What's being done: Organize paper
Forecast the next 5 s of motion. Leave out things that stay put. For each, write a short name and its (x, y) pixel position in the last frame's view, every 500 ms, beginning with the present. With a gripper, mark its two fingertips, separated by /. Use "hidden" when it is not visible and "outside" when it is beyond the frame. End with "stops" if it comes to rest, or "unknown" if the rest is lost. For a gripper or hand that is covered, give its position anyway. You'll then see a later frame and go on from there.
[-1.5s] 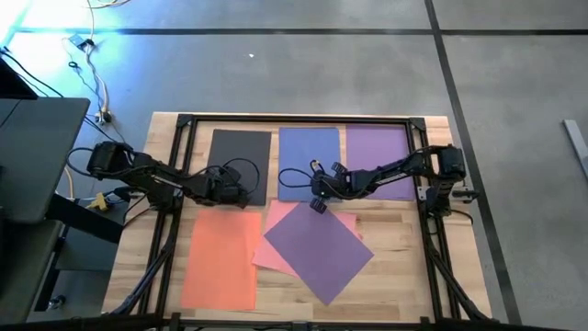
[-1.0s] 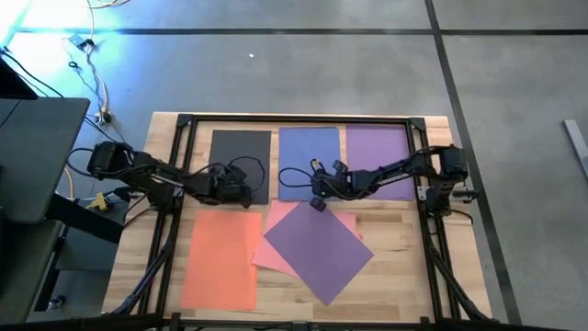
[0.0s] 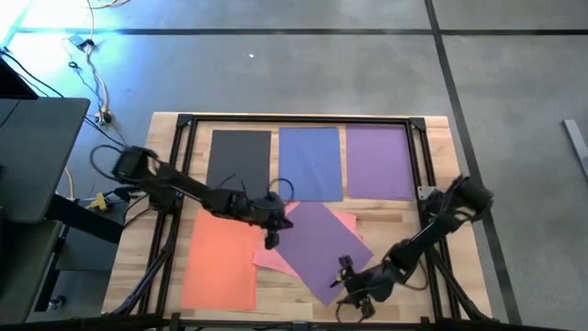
purple paper sheet: (317, 250) (317, 251) (317, 251) (320, 250) (335, 226) (354, 191) (375, 154) (385, 159) (386, 161) (382, 162) (381, 161)
robot's left gripper: (293, 226)/(293, 226) (298, 242)/(298, 242) (298, 241)/(298, 241) (299, 234)/(299, 234) (287, 217)/(287, 217) (281, 206)/(281, 206) stops
robot's right gripper: (335, 302)/(330, 288) (327, 305)/(321, 289) (323, 304)/(323, 302) (321, 297)/(321, 297) (327, 222)/(327, 222) (366, 126)/(366, 126) (374, 113)/(374, 113) (365, 174)/(365, 174) (362, 185)/(362, 185) (358, 184)/(358, 184) (357, 188)/(357, 187)

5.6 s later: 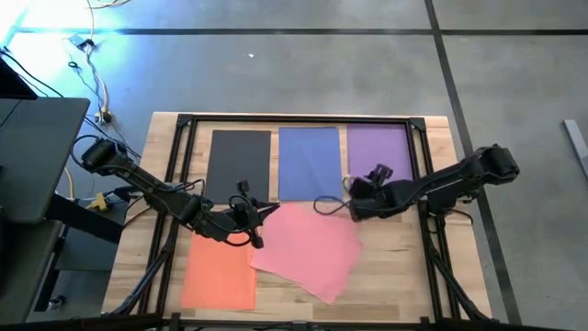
robot's left gripper: (280, 204)/(280, 204) (280, 206)/(280, 206) (266, 272)/(266, 272) (267, 261)/(267, 261) (262, 260)/(262, 260) (266, 253)/(266, 253) (265, 248)/(265, 248) (267, 249)/(267, 249) (268, 247)/(268, 247) (268, 248)/(268, 248) (261, 240)/(261, 240)
robot's right gripper: (357, 189)/(363, 178) (358, 188)/(364, 181) (349, 223)/(352, 215) (352, 242)/(354, 239) (363, 248)/(364, 246) (358, 247)/(359, 245) (361, 259)/(361, 259) (357, 266)/(357, 266) (364, 261)/(364, 261) (356, 277)/(356, 277) (357, 264)/(357, 264)

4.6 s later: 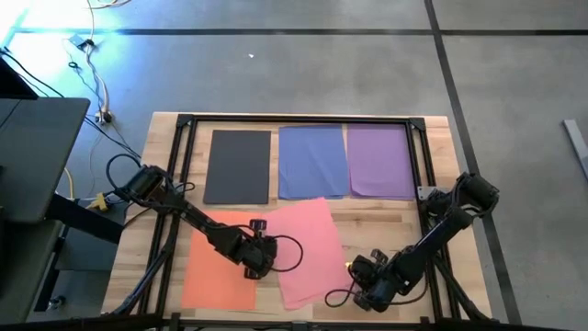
pink paper stack: (306, 252) (306, 253) (307, 254) (311, 255) (314, 256) (315, 256) (317, 256) stops
orange paper stack: (223, 258) (225, 255) (228, 252) (232, 252) (234, 252) (235, 253) (236, 256) (238, 260) stops
robot's left gripper: (268, 249)/(268, 249) (260, 235)/(260, 235) (269, 230)/(269, 230) (273, 234)/(273, 234) (273, 238)/(273, 238) (242, 238)/(242, 238) (244, 245)/(244, 245) (246, 240)/(246, 240) (267, 192)/(267, 192) (276, 185)/(276, 185) (278, 188)/(278, 188)
robot's right gripper: (355, 281)/(355, 281) (355, 260)/(355, 260) (349, 273)/(349, 273) (354, 273)/(354, 273) (315, 255)/(315, 255) (317, 258)/(317, 258) (320, 258)/(320, 258) (322, 249)/(322, 249) (342, 190)/(342, 190) (339, 185)/(339, 185) (331, 188)/(331, 188)

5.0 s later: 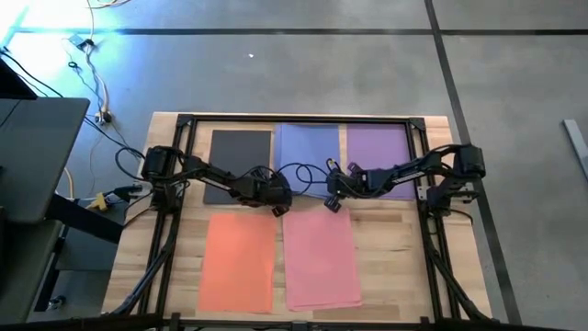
robot's left gripper: (278, 188)/(278, 188) (278, 190)/(278, 190) (272, 186)/(272, 186) (274, 184)/(274, 184) (270, 182)/(270, 182) (272, 178)/(272, 178) (278, 193)/(278, 193) (283, 204)/(283, 204) (288, 196)/(288, 196) (292, 198)/(292, 198) (293, 198)/(293, 198)
robot's right gripper: (331, 188)/(331, 188) (336, 189)/(336, 189) (338, 186)/(338, 186) (334, 186)/(334, 186) (338, 178)/(338, 178) (336, 182)/(336, 182) (326, 188)/(326, 188) (321, 184)/(321, 184) (320, 180)/(320, 180) (317, 174)/(317, 174) (315, 178)/(315, 178)

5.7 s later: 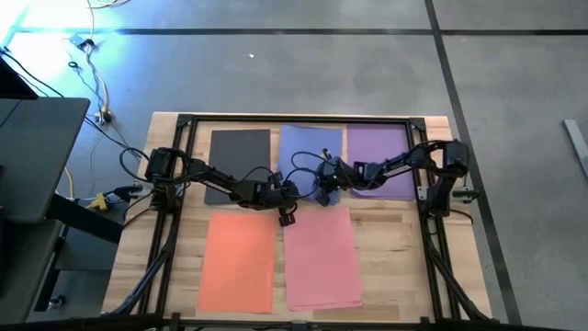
robot's left gripper: (294, 198)/(294, 198) (302, 207)/(302, 207) (275, 185)/(275, 185) (257, 179)/(257, 179) (258, 179)/(258, 179) (259, 178)/(259, 178) (243, 181)/(243, 181) (240, 182)/(240, 182) (232, 182)/(232, 182) stops
robot's right gripper: (314, 184)/(314, 184) (315, 181)/(315, 181) (315, 174)/(315, 174) (317, 187)/(317, 187) (318, 188)/(318, 188) (321, 182)/(322, 180) (358, 184)/(358, 183) (363, 177)/(363, 176) (363, 180)/(363, 179) (363, 181)/(363, 181) (372, 177)/(372, 177)

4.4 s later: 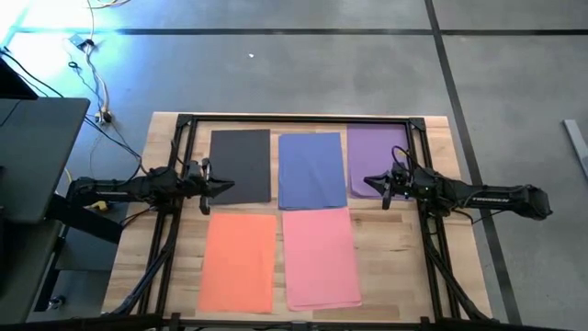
robot's right gripper: (363, 180)/(363, 180) (371, 179)/(371, 178) (370, 179)/(370, 179) (369, 180)/(369, 180) (370, 198)/(370, 198) stops

